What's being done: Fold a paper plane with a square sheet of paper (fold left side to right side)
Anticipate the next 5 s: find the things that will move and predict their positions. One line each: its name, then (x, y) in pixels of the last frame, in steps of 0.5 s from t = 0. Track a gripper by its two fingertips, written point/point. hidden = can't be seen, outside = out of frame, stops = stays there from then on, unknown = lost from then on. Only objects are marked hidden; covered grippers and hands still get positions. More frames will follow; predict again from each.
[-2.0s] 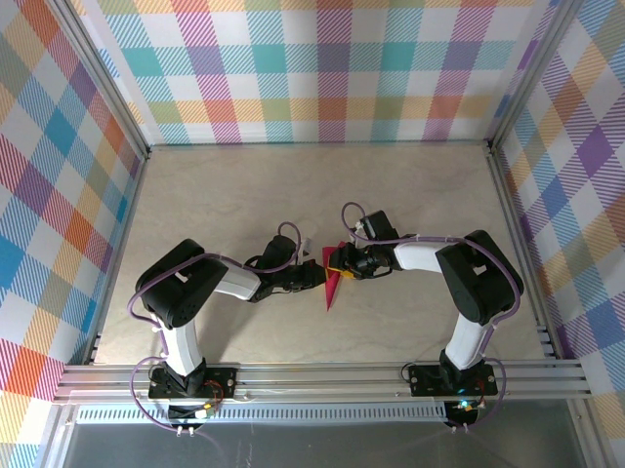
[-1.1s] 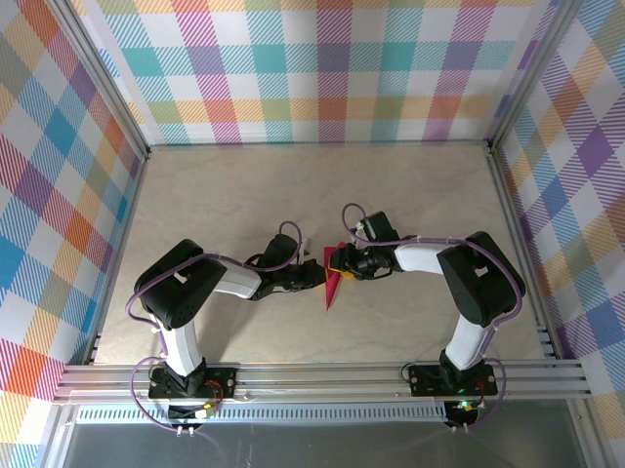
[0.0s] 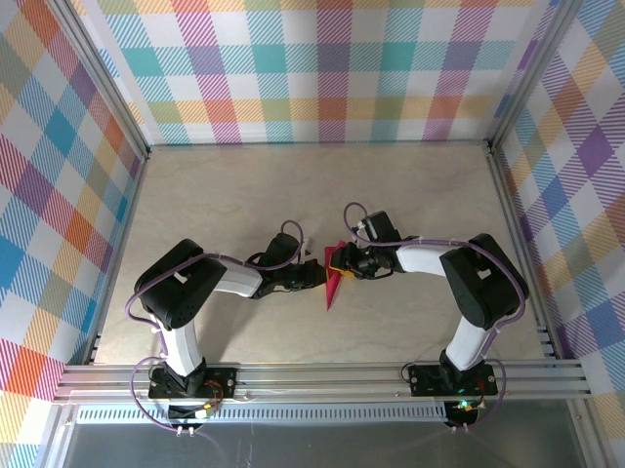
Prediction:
robot's left gripper: (326, 276)/(326, 276) (326, 277)/(327, 277) (328, 278)/(328, 278) (328, 278)/(330, 278) (328, 278)/(331, 278) (328, 278)/(331, 278) (328, 278)/(331, 278) (328, 278)/(330, 278) (328, 278)/(330, 277) (317, 268)/(320, 268) (340, 275)/(341, 275)
robot's right gripper: (331, 267)/(340, 270) (333, 267)/(343, 270) (336, 264)/(344, 267) (333, 260)/(341, 263) (334, 260)/(342, 262) (337, 262)/(346, 264) (338, 263)/(347, 265) (340, 266)/(348, 268) (346, 269)/(347, 269) stops

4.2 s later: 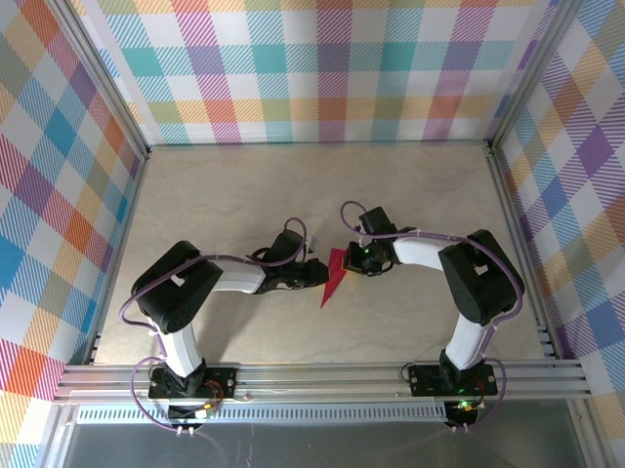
robot's left gripper: (325, 276)/(328, 276) (324, 270)/(324, 270) (339, 282)/(339, 282) (334, 285)/(334, 285) (332, 287)/(332, 287) stops
robot's right gripper: (346, 269)/(347, 269) (347, 269)/(347, 269) (346, 269)/(347, 269) (346, 269)/(347, 269) (346, 269)/(347, 269) (346, 269)/(346, 269) (346, 269)/(346, 269) (342, 269)/(342, 269) (335, 277)/(335, 277) (337, 279)/(338, 279) (343, 274)/(343, 274)

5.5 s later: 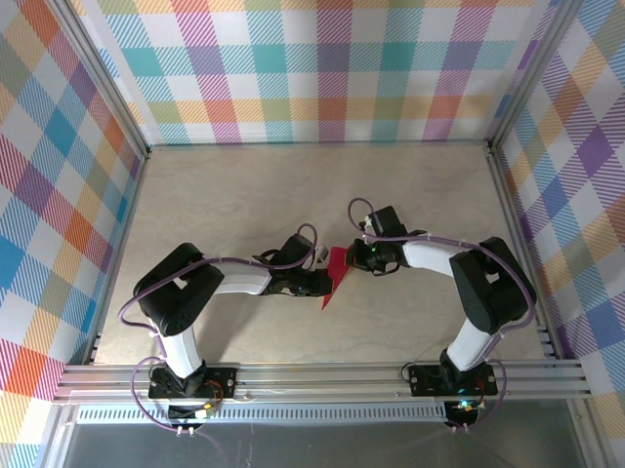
robot's right gripper: (348, 263)/(348, 263) (338, 268)/(339, 268) (344, 265)/(345, 265) (354, 254)/(354, 254) (362, 242)/(363, 242) (357, 246)/(358, 246) (337, 273)/(338, 273) stops

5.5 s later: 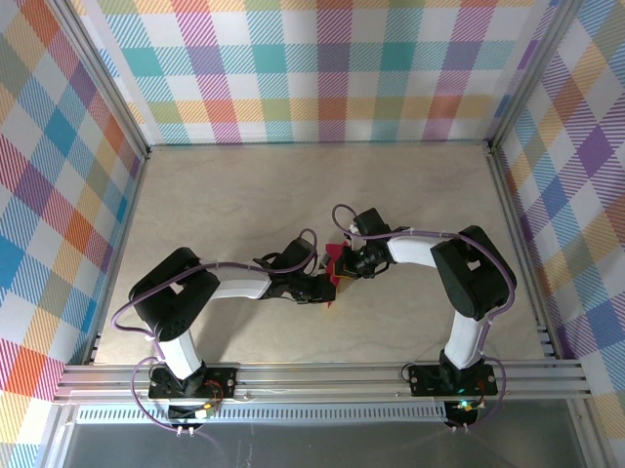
robot's left gripper: (336, 298)/(336, 298) (334, 299)/(334, 299) (333, 300)/(333, 300) (331, 304)/(331, 304) (328, 312)/(328, 312) (335, 293)/(336, 293) (334, 297)/(334, 297) (333, 298)/(333, 298) (333, 297)/(333, 297) (340, 286)/(340, 286) (344, 286)/(345, 286)
robot's right gripper: (338, 275)/(339, 275) (338, 275)/(339, 275) (338, 275)/(339, 275) (338, 275)/(339, 275) (339, 275)/(339, 275) (338, 275)/(338, 275) (338, 275)/(338, 275) (337, 269)/(337, 269) (342, 261)/(342, 261) stops

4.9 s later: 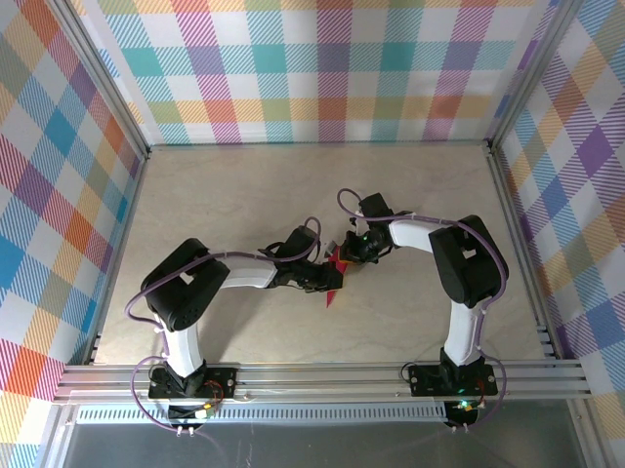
robot's left gripper: (344, 286)/(344, 286) (343, 289)/(343, 289) (339, 293)/(339, 293) (329, 302)/(330, 302) (322, 309)/(323, 309) (335, 288)/(335, 288) (342, 285)/(343, 285) (339, 286)/(339, 286) (333, 290)/(333, 290) stops

